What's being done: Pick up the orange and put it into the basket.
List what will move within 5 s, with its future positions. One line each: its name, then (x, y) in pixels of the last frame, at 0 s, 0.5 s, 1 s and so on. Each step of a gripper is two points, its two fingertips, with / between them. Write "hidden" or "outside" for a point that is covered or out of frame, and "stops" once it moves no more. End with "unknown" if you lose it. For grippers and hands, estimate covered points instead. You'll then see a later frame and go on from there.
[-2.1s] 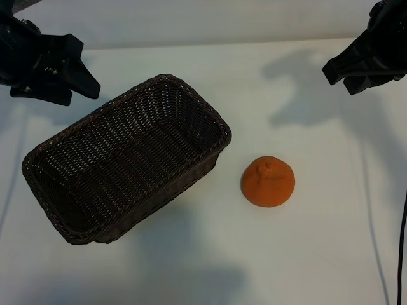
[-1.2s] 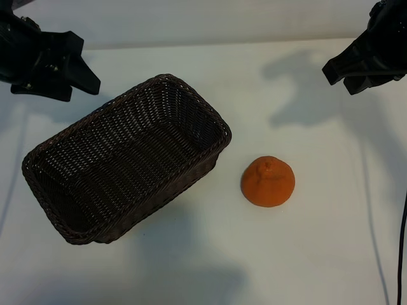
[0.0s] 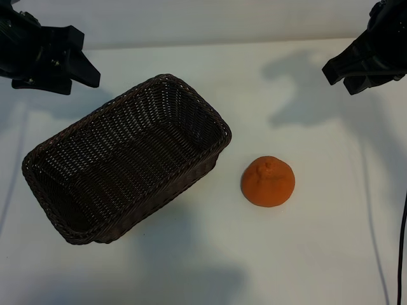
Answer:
dark brown wicker basket: (127, 160) (127, 160) (127, 160) (127, 160) (127, 160) (127, 160) (127, 160) (129, 159) (135, 157) (139, 155) (134, 149)
robot's left gripper: (72, 86)/(99, 79) (63, 90)/(91, 83) (10, 115)/(45, 105) (17, 139)/(51, 124) (27, 170)/(59, 156) (11, 175)/(45, 162) (20, 188)/(53, 175) (42, 199)/(69, 184) (49, 193)/(59, 187) (52, 172)/(61, 168) (43, 135)/(52, 132)

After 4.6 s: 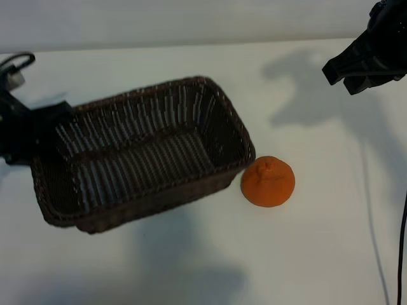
dark brown wicker basket: (140, 154) (133, 148) (125, 149) (122, 154) (135, 152) (150, 138) (154, 139) (156, 144) stops
robot's left gripper: (51, 167)/(60, 163) (43, 135)/(52, 132) (36, 136)/(46, 135) (37, 130)/(46, 130) (61, 135)/(69, 134) (79, 128)/(87, 127) (88, 132)/(96, 131) (92, 134)/(99, 133) (92, 134)/(99, 133) (91, 136)/(103, 133) (75, 142)/(98, 138)

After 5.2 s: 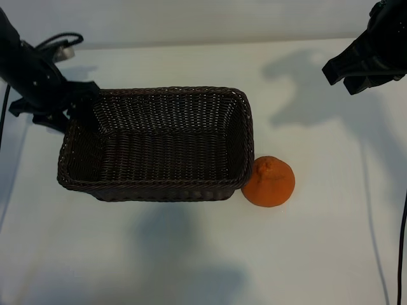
robot's left gripper: (74, 132)/(96, 128) (66, 100)/(90, 95) (46, 77)/(72, 72) (42, 91)/(69, 86) (60, 115)/(83, 108) (60, 115)/(83, 108) (62, 113)/(85, 106) stops
robot's right gripper: (350, 88)/(365, 82) (350, 88)/(365, 82) (351, 87)/(366, 81) (351, 87)/(366, 81) (351, 87)/(366, 81) (349, 88)/(364, 82) (348, 88)/(363, 82) (348, 81)/(363, 75) (347, 78)/(361, 71) (335, 85)/(361, 72) (332, 89)/(363, 74)

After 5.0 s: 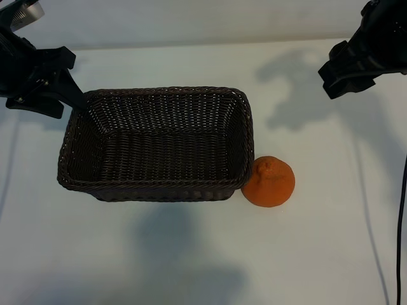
orange: (268, 182) (268, 182) (268, 182) (268, 182) (268, 182) (268, 182) (268, 182) (268, 182) (268, 182) (287, 173) (312, 144)
robot's right gripper: (332, 90)/(363, 75) (312, 112)/(340, 98) (295, 146)/(319, 131) (281, 152)/(301, 134) (277, 168)/(290, 145) (272, 176)/(283, 152) (268, 185)/(280, 163) (261, 190)/(272, 168) (269, 182)/(270, 180) (291, 167)/(292, 165) (314, 138)/(316, 136)

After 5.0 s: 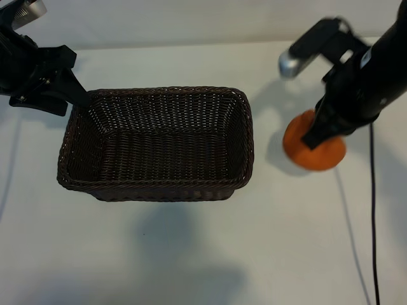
orange: (314, 141) (319, 129) (305, 121) (266, 115) (201, 126) (173, 137) (172, 136) (173, 139) (177, 154) (171, 165) (170, 165)
robot's right gripper: (316, 135)/(318, 133) (323, 119)/(325, 117) (313, 114)/(316, 113) (284, 102)/(286, 101) (192, 110)/(194, 108) (175, 118)/(177, 116) (169, 116)/(171, 114) (168, 130)/(170, 128) (174, 146)/(176, 144) (167, 162)/(183, 145) (182, 159)/(197, 140)

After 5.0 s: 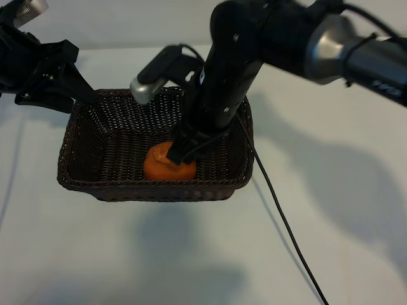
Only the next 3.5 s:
robot's right gripper: (181, 161)/(196, 143) (195, 136)/(211, 114) (259, 96)/(279, 78) (355, 37)/(382, 26) (365, 67)/(392, 57) (368, 76)/(395, 67) stops

